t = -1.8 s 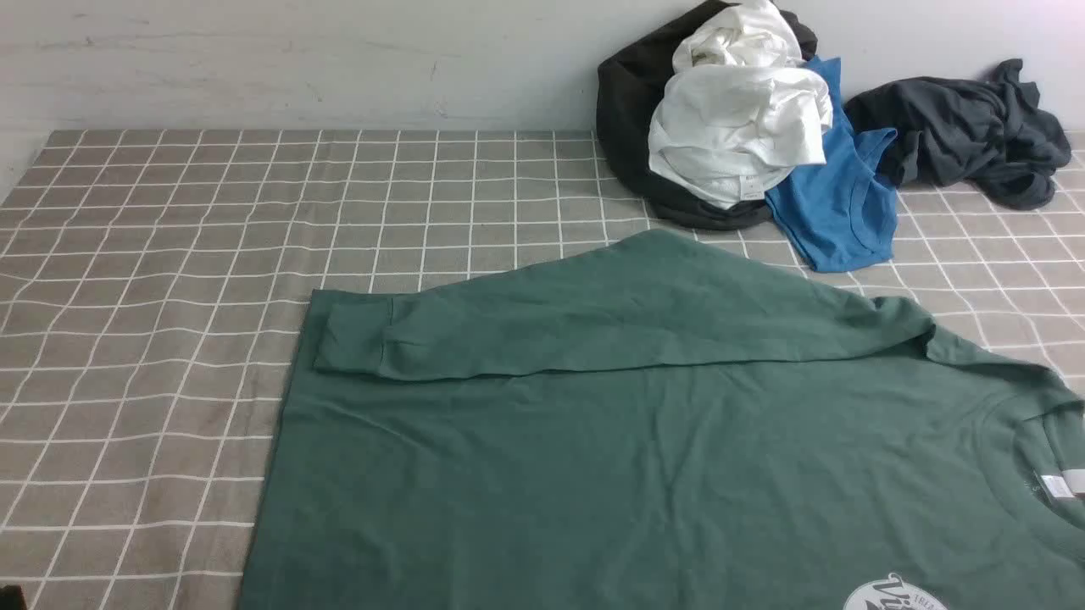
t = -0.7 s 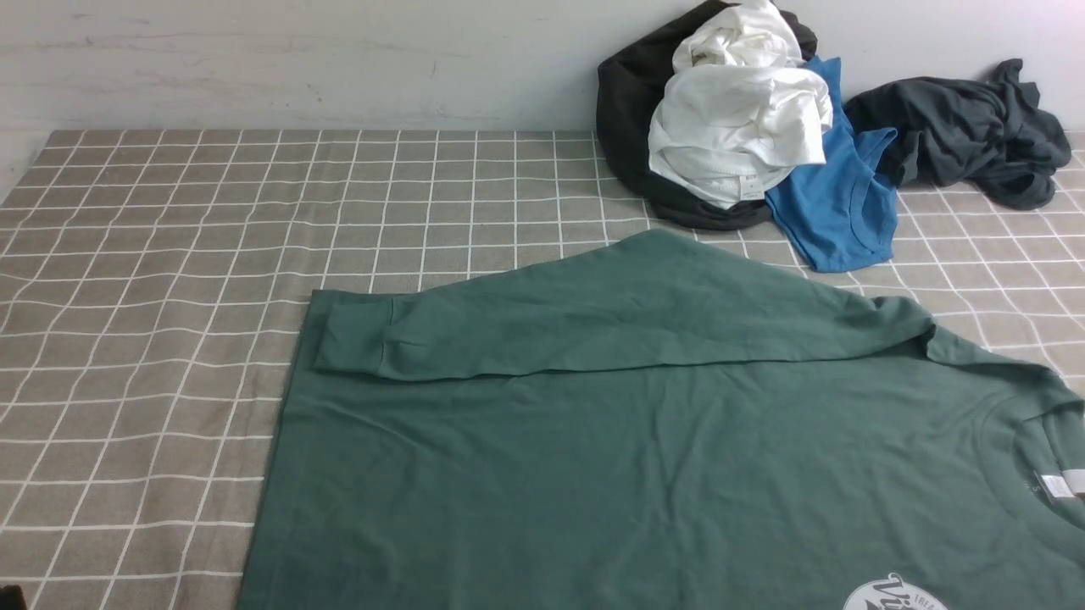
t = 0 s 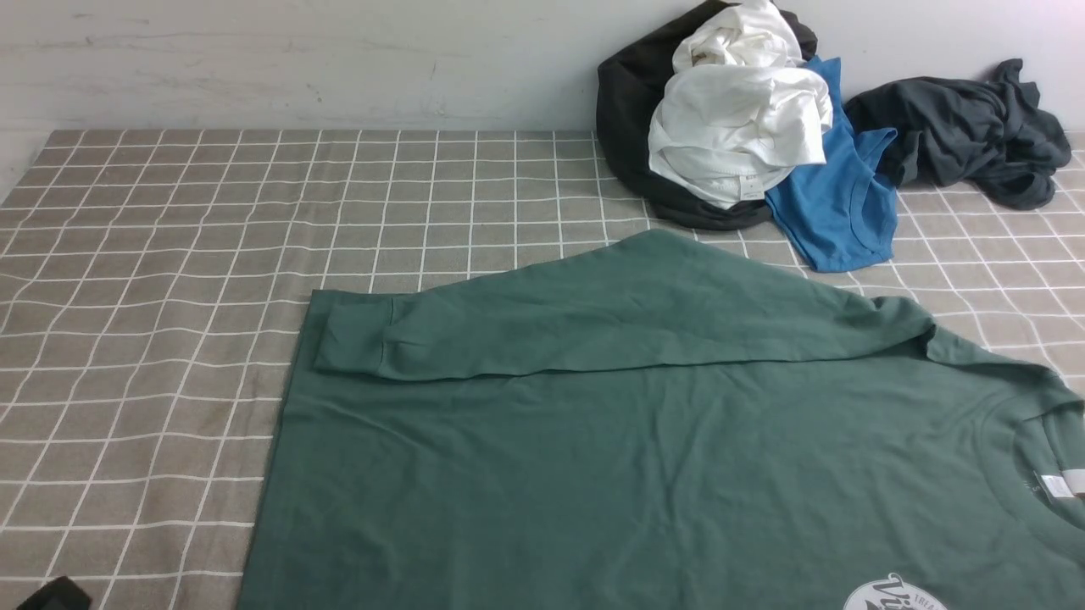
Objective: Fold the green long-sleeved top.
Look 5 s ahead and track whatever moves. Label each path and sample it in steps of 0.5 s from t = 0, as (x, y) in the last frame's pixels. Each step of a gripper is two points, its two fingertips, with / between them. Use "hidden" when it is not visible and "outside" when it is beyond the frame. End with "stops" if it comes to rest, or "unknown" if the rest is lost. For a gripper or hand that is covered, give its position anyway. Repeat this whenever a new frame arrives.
robot's left gripper: (64, 603)/(64, 603) (119, 584)/(119, 584) (102, 500)/(102, 500) outside outside outside (348, 469)/(353, 474) (297, 359)/(360, 392) (328, 337)/(384, 364) (328, 330)/(385, 352) (355, 346)/(359, 347)
robot's right gripper: outside outside outside (1027, 589)/(1027, 589) (1025, 592)/(1025, 592) (1027, 591)/(1027, 591) (1035, 576)/(1035, 576) (1000, 469)/(1000, 469) (927, 476)/(927, 476) (920, 470)/(920, 470) (920, 469)/(920, 469)

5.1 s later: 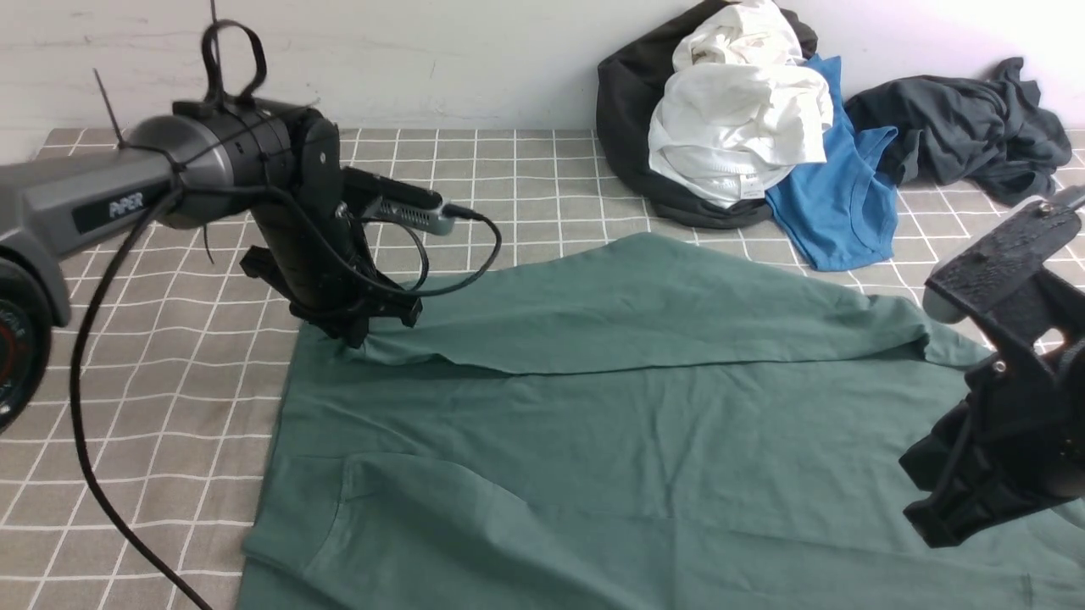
green long-sleeved top: (665, 454) (663, 459) (661, 464) (661, 464) (661, 464) (661, 464) (661, 464) (661, 463) (637, 445) (625, 409) (630, 404)
robot's left gripper: (353, 337)/(356, 338) (312, 421)/(316, 422) (240, 582)/(287, 598) outside outside outside outside outside (267, 398)/(269, 401) (310, 288)/(312, 290) (320, 282)/(327, 290)
robot's right gripper: (919, 468)/(919, 468) (936, 500)/(936, 500) outside outside outside outside outside outside (850, 391)/(851, 387) (773, 286)/(774, 284) (753, 288)/(768, 268)

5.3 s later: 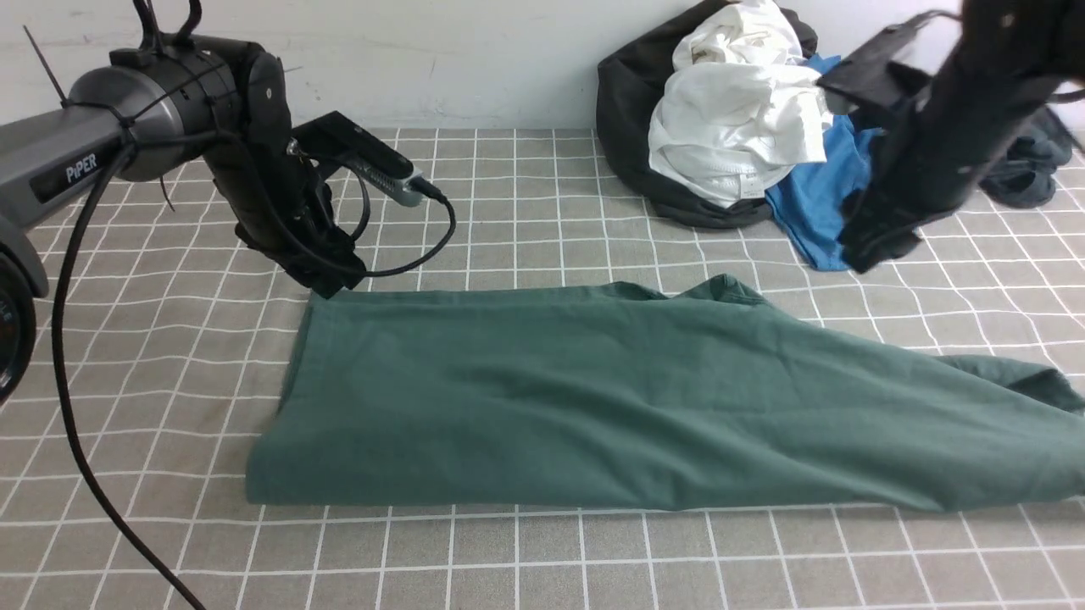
green long-sleeved top: (634, 405) (634, 405) (634, 405) (634, 405) (634, 405) (634, 405) (646, 399) (652, 395) (651, 395) (694, 384) (724, 375)
robot's left gripper: (305, 267)/(332, 289) (357, 288)/(388, 306) (358, 288)/(388, 306) (356, 291)/(387, 309) (356, 291)/(386, 309) (356, 292)/(386, 309) (359, 294)/(381, 307) (360, 297)/(374, 306) (362, 286)/(364, 287) (346, 260)/(348, 261) (160, 54)/(164, 56)
robot's right gripper: (853, 263)/(885, 235) (1001, 394)/(1041, 379) (991, 424)/(1013, 413) (1014, 383)/(1015, 383) (978, 402)/(1005, 387) (979, 419)/(992, 411) (1003, 351)/(1004, 350) (1005, 348)/(1049, 334) (1028, 414)/outside (1035, 401)/(1045, 401) outside

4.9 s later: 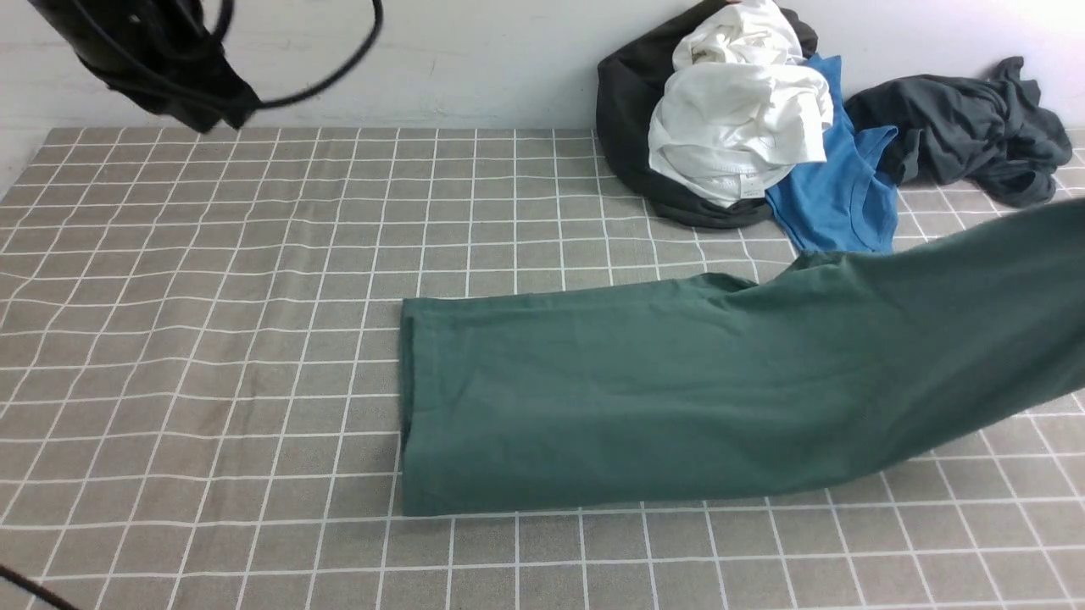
green long-sleeved top: (746, 371) (663, 387) (603, 397) stops
robot's left gripper: (201, 107)/(203, 109) outside (29, 1)/(34, 4) outside (26, 136)/(30, 138) (30, 144)/(34, 147) (31, 148)/(35, 150) (39, 169)/(43, 171) (44, 178)/(48, 180) outside outside
robot's right gripper: outside (659, 191)/(667, 187) (430, 329)/(461, 314) (511, 263)/(562, 234) (490, 385)/(523, 367) (424, 422)/(460, 403) (493, 449)/(524, 415) (597, 336)/(611, 324) (543, 449)/(553, 440) (529, 389)/(541, 377) (803, 312)/(819, 294)

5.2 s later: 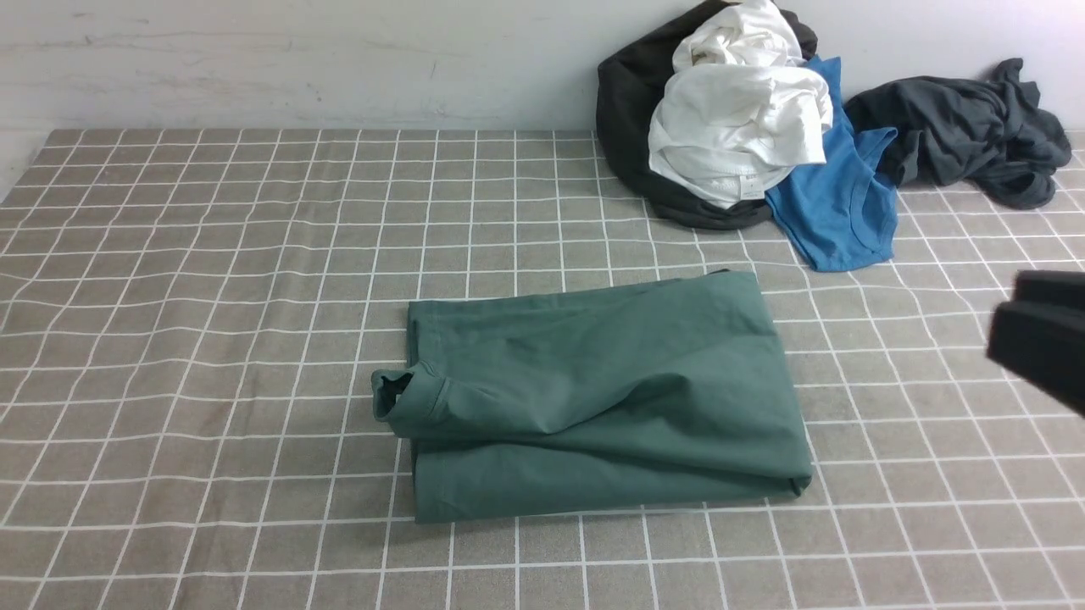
robot's left gripper: outside outside outside outside outside outside outside outside stops
robot's right gripper: (995, 317)/(1011, 295) outside outside outside outside stops

